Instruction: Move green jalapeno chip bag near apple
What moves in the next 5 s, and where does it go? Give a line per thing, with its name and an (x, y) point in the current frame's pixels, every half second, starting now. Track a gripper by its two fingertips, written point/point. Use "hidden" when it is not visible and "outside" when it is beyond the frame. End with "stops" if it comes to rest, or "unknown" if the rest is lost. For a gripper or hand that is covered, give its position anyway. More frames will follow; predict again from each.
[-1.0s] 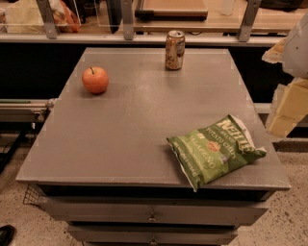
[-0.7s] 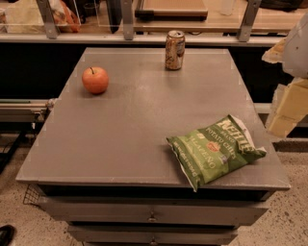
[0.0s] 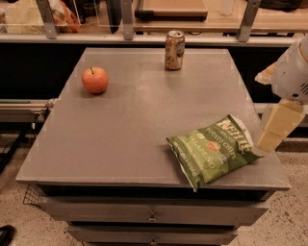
green jalapeno chip bag: (215, 150) (215, 150) (215, 150) (214, 148) (214, 138) (222, 115) (225, 108) (204, 106) (171, 100) (150, 95) (139, 88)
robot gripper: (257, 152)/(256, 79) (244, 165)/(247, 98) (233, 174)/(239, 111) (227, 166)/(230, 123) (225, 148)/(228, 130) (234, 118)/(237, 105) (237, 108)/(240, 97) (215, 106)/(219, 95) (183, 100)/(186, 90) (161, 95)/(164, 84) (150, 88)/(153, 78)

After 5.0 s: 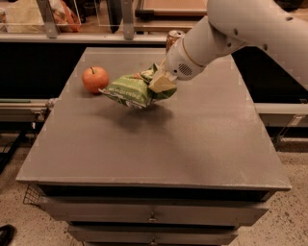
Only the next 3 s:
green jalapeno chip bag: (139, 88) (134, 85) (128, 83) (126, 84) (127, 91) stops
robot gripper: (150, 88)/(153, 78) (145, 84)/(148, 75) (140, 82)/(142, 72) (136, 84)/(139, 71) (135, 93)/(137, 69) (151, 95)/(155, 57) (167, 97)/(172, 45)

